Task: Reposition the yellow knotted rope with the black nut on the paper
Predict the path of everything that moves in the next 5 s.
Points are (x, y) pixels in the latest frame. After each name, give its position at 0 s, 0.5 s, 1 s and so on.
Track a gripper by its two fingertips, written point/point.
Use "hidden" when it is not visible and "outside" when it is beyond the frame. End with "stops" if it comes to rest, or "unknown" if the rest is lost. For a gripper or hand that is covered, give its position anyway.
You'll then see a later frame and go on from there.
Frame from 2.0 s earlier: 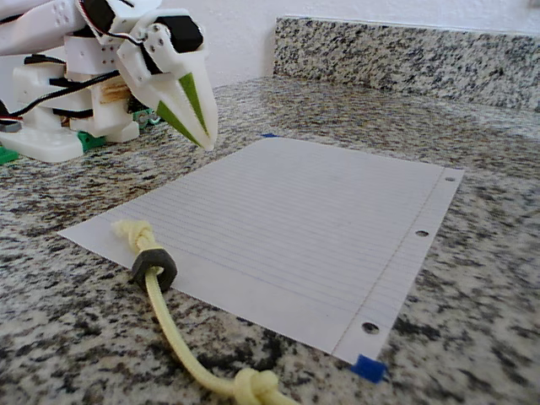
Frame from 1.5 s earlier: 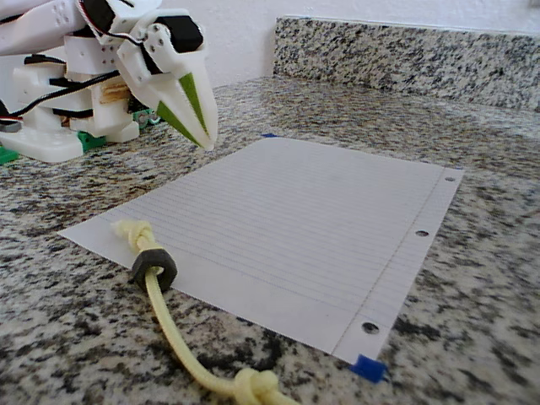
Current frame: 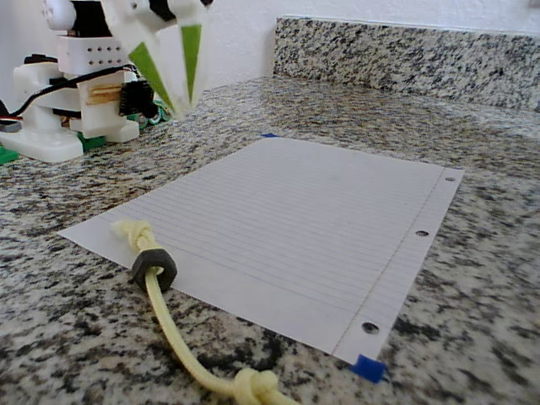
yellow knotted rope with black nut: (179, 329) (179, 329) (180, 329) (181, 328) (182, 327) (182, 327) (182, 328) (182, 328) (182, 327) (176, 320) (151, 284)
white gripper with green markers: (178, 119)/(186, 116) (141, 165)/(163, 161) (129, 198)/(159, 193) (124, 228)/(160, 222) (121, 252)/(162, 245) (125, 256)/(165, 248) (127, 251)/(162, 245) (127, 249)/(165, 242) (126, 249)/(174, 240) (128, 235)/(180, 223) (137, 159)/(177, 150)

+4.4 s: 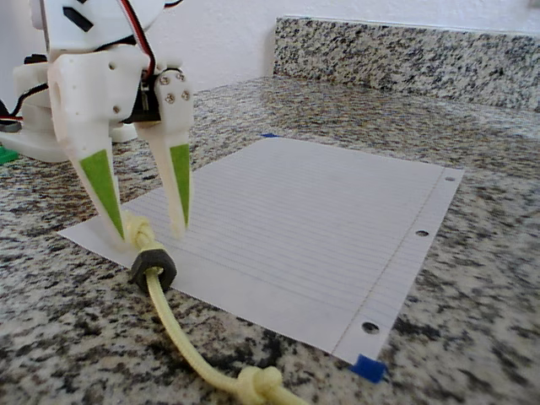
yellow knotted rope with black nut: (181, 327) (156, 291) (130, 256) (119, 225) (168, 211) (217, 198) (242, 189) (252, 184) (262, 179) (268, 205) (268, 205)
white gripper with green markers: (126, 250)/(181, 238) (135, 174)/(177, 165) (144, 99)/(174, 92) (162, 43)/(181, 38) (212, 63)/(228, 58) (262, 83)/(275, 78) (286, 97)/(300, 88) (292, 107)/(310, 92) (298, 117)/(321, 95) (304, 114)/(337, 77) (270, 139)/(323, 116)

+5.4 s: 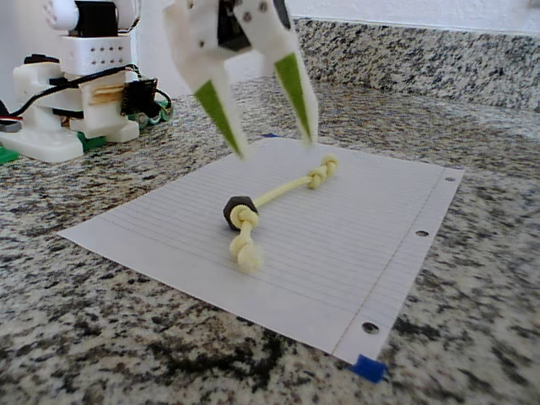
yellow knotted rope with black nut: (268, 205) (268, 205) (268, 205) (268, 205) (265, 205) (263, 205) (235, 182) (169, 125) (163, 109) (172, 102) (182, 105)
white gripper with green markers: (244, 159)/(312, 147) (228, 197)/(291, 189) (215, 233)/(273, 229) (216, 254)/(266, 251) (213, 248)/(257, 243) (210, 242)/(247, 235) (208, 238)/(241, 230) outside outside outside outside

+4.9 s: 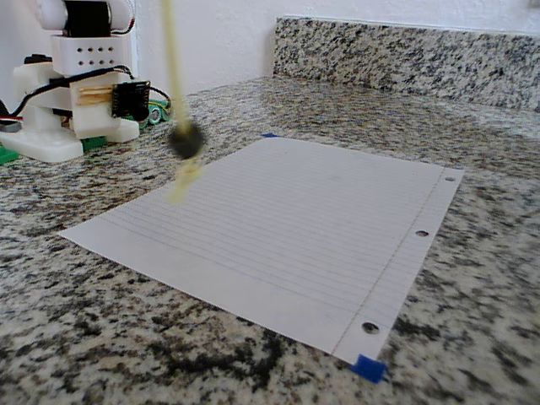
yellow knotted rope with black nut: (179, 97) (196, 139) (206, 160) (215, 175) (221, 186) stops
white gripper with green markers: outside (249, 16)/(256, 5) (263, 34)/(265, 32) (280, 56)/(276, 66) (293, 75)/(285, 91) (285, 81)/(283, 84) (223, 125)/(227, 122) (161, 169)/(172, 159) (131, 190)/(145, 181) (150, 174)/(161, 171) (171, 134)/(179, 132)

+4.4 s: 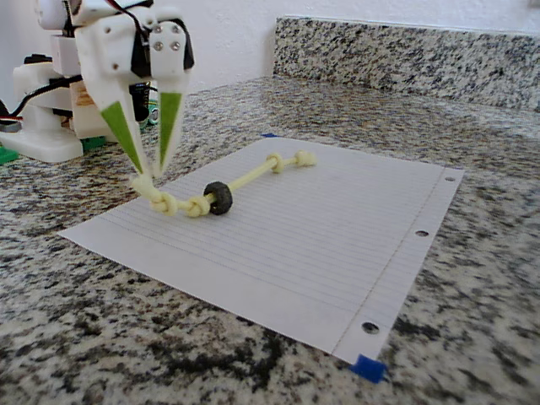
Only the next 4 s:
white gripper with green markers: (146, 181)/(157, 179) (167, 142)/(175, 140) (184, 117)/(191, 115) (187, 148)/(193, 146) (184, 161)/(190, 159) (182, 164)/(188, 162) stops

